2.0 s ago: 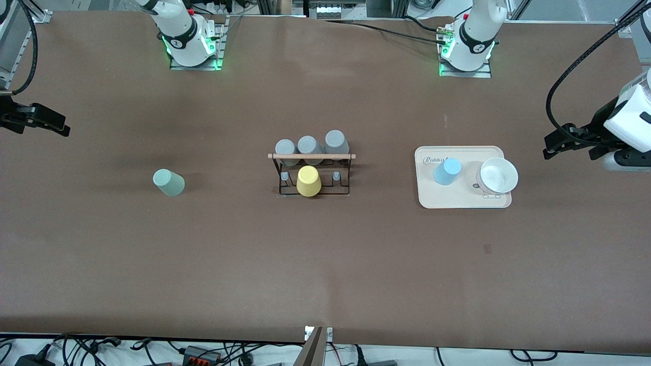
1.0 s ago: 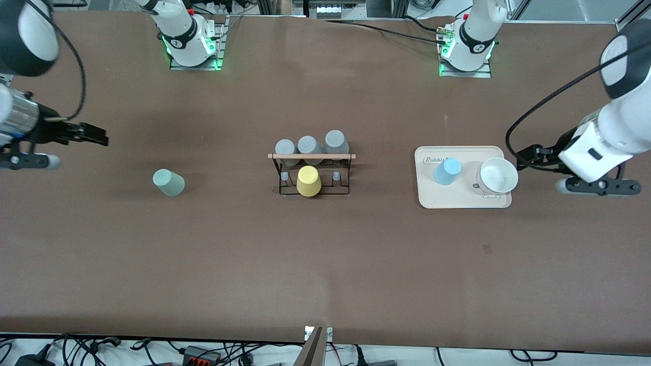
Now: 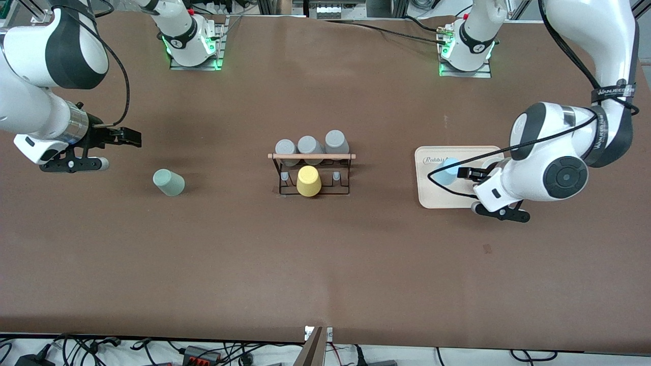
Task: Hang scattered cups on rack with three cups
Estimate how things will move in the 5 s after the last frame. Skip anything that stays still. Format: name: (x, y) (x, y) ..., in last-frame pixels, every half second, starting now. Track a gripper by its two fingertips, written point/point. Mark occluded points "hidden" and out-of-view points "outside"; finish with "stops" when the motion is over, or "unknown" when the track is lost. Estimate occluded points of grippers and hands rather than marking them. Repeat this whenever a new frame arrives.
light blue cup: (447, 171) (447, 171) (447, 171) (447, 171) (447, 171) (448, 178) (426, 191) (400, 203) (357, 185) (340, 180) (339, 180)
robot's left gripper: (463, 175)/(495, 180) (449, 176)/(478, 182) (442, 166)/(469, 171) (440, 163)/(466, 168) (436, 166)/(461, 171) (441, 173)/(459, 176) (448, 193)/(470, 197) (393, 191)/(415, 200) (346, 165)/(366, 177) (332, 163)/(351, 176) (332, 164)/(349, 177)
robot's right gripper: (105, 145)/(138, 144) (107, 144)/(140, 142) (108, 143)/(140, 142) (106, 143)/(139, 142) (103, 143)/(136, 143) (108, 144)/(139, 144) (108, 144)/(140, 144) (114, 154)/(145, 154) (127, 161)/(155, 161) (135, 165)/(163, 165) (140, 174)/(167, 173)

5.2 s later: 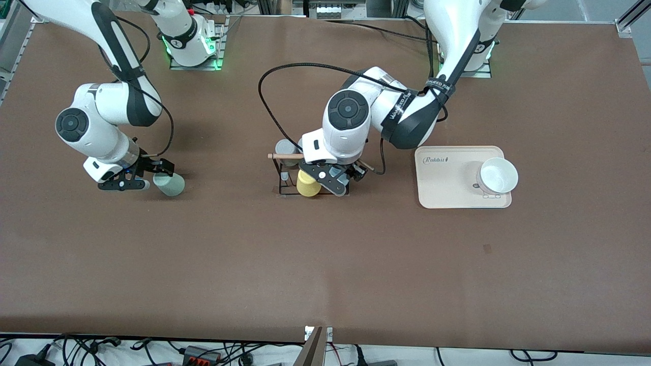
mint green cup: (169, 182) (169, 182) (169, 182) (167, 181) (164, 180) (183, 177) (217, 172) (252, 173) (272, 176) (280, 175) (282, 176)
robot's left gripper: (330, 164)/(348, 176) (331, 167)/(348, 179) (325, 165)/(342, 177) (324, 165)/(347, 182) (359, 180)/(389, 195) (491, 201)/(529, 205) (556, 182)/(598, 180) (554, 160)/(596, 158) (544, 158)/(583, 156) stops
robot's right gripper: (142, 175)/(170, 174) (151, 177)/(177, 176) (152, 180)/(178, 179) (156, 181)/(175, 180) (153, 182)/(172, 181) (150, 168)/(171, 165) (195, 166)/(217, 158) (237, 172)/(258, 162) (262, 172)/(283, 163) (264, 172)/(285, 163) (268, 174)/(288, 165)

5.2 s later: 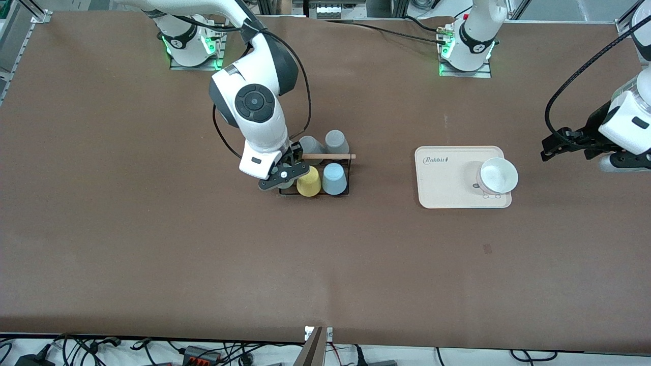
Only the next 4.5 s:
robot's right gripper: (269, 174)/(289, 165) (272, 176)/(292, 168) (275, 177)/(294, 169) (275, 178)/(294, 170) (270, 180)/(298, 168) (269, 179)/(298, 167) (222, 161)/(258, 151) (91, 152)/(132, 154) (27, 144)/(66, 153) (25, 135)/(67, 140)

